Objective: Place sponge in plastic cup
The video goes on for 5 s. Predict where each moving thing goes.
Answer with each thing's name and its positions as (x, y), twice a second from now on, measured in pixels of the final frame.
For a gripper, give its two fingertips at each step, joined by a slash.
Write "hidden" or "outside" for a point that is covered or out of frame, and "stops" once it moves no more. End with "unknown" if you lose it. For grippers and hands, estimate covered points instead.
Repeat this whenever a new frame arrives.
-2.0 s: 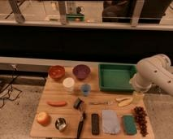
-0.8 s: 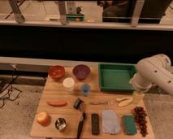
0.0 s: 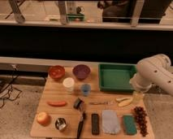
robot's right gripper: (135, 101)/(130, 81) (135, 101)/(130, 81) (135, 101)/(130, 81) (135, 101)/(130, 81) (136, 102)/(131, 82) (140, 106)/(135, 85) (143, 114)/(138, 92) (146, 120)/(140, 99) (146, 121)/(140, 99) (151, 126)/(145, 104) (156, 137)/(149, 113)

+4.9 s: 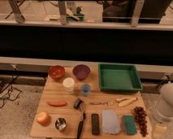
robot's right gripper: (156, 135)/(149, 111) outside/(143, 123) outside/(143, 123) outside/(136, 124) outside/(128, 119) (136, 137)/(125, 115) (132, 136)/(122, 115) (130, 135)/(120, 115) (128, 132)/(119, 112) (130, 130)/(121, 111) (132, 130)/(124, 111)

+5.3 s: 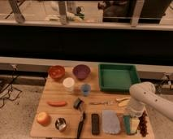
green sponge: (130, 125) (130, 125) (130, 125) (130, 128) (131, 131) (131, 133) (130, 133) (130, 132) (130, 131) (126, 130) (121, 130)
robot's right gripper: (133, 130)/(125, 111) (135, 131)/(126, 112) (135, 133)/(126, 114) (133, 132)/(126, 118) (129, 127)/(128, 124) (129, 126)/(128, 125) (127, 125)/(127, 124) (126, 124)/(126, 123) (128, 121)/(127, 120) (122, 122)/(121, 120) (112, 120)/(112, 118)

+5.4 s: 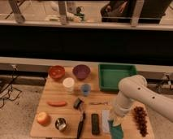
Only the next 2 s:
green sponge: (116, 130) (115, 129) (107, 121) (104, 117) (104, 114)
robot's right gripper: (113, 120)/(112, 118) (112, 120)/(112, 118) (103, 112)/(102, 111) (99, 105)/(99, 104) (100, 105)/(99, 104)

